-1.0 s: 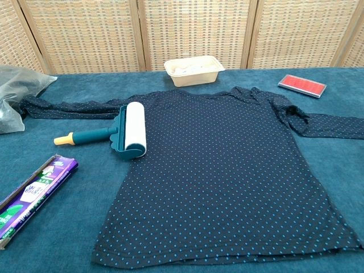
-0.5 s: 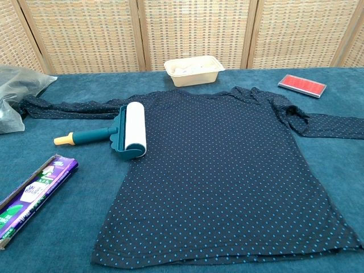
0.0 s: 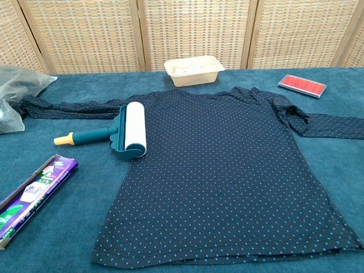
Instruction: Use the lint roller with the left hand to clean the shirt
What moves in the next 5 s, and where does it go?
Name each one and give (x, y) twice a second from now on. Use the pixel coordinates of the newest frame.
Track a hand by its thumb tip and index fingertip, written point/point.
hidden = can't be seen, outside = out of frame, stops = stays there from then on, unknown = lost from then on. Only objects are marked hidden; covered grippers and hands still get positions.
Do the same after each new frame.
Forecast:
teal and white lint roller: (115, 133) (115, 133) (115, 133) (115, 133) (115, 133) (115, 133) (115, 131) (118, 121) (119, 100) (126, 101) (139, 118)
robot hand: outside outside outside (28, 104)/(40, 60) (59, 119)/(63, 106) (79, 131)/(82, 118) (87, 138)/(91, 125) (90, 133)/(94, 117) (87, 111)/(94, 96) (93, 106)/(98, 92) (107, 119)/(113, 107)

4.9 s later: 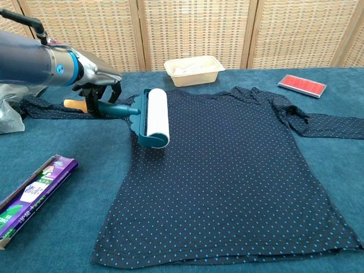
teal and white lint roller: (136, 115) (153, 128) (178, 136) (197, 139) (139, 134) (122, 128) (162, 134) (173, 136) (131, 131) (114, 123) (108, 129)
robot hand: (104, 116)/(109, 104) (121, 130)/(126, 117) (145, 139)/(150, 126) (165, 143)/(169, 129) (107, 136)/(114, 123) (90, 134)/(97, 119) (129, 139)/(134, 125) (141, 141)/(146, 127) (100, 134)/(106, 121) (83, 127)/(93, 109) (74, 131)/(102, 93)

